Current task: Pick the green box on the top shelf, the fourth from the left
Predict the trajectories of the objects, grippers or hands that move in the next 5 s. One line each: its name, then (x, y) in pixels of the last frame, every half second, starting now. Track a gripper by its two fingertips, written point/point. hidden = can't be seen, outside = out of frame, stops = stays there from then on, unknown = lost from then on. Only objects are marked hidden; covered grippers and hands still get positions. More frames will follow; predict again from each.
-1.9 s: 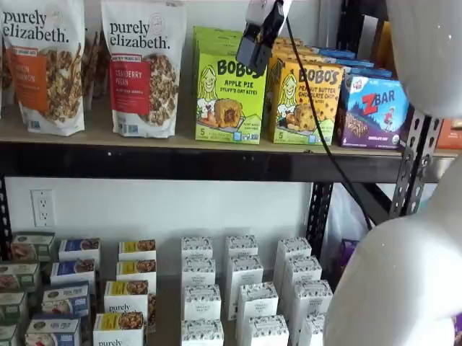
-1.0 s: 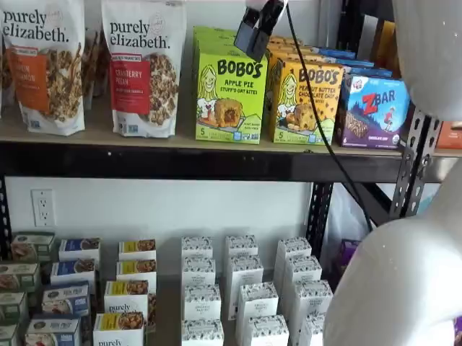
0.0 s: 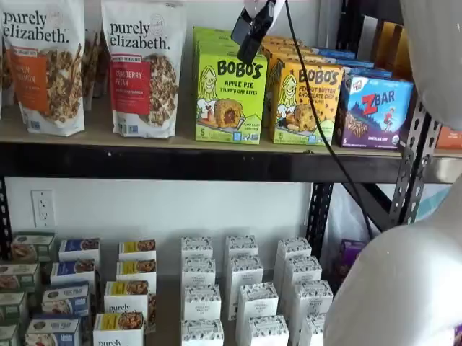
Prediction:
black two-finger gripper: (244, 61)/(237, 40) (245, 61)/(239, 40) (250, 63)/(243, 41) (254, 67)/(246, 46) (257, 71)/(248, 51) (256, 76)/(248, 55) (254, 81)/(246, 60) (253, 83)/(246, 62) (251, 82)/(246, 62) (252, 83)/(247, 63) (252, 82)/(248, 68)

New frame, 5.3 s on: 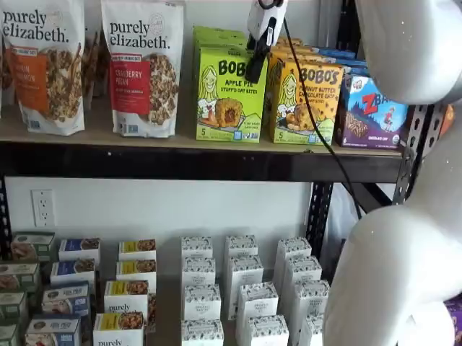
green Bobo's apple pie box: (230, 94) (230, 94) (231, 94) (232, 93) (233, 92) (235, 91) (242, 92) (251, 97) (260, 103) (269, 110) (276, 116)
black two-finger gripper: (252, 81)/(248, 71) (251, 81)/(248, 71) (252, 79)/(250, 69) (254, 77)/(251, 68) (255, 76)/(252, 66) (258, 72)/(255, 63) (266, 74)/(262, 64) (276, 79)/(272, 69) (285, 85)/(281, 76) (294, 93)/(289, 82) (301, 99)/(296, 88)

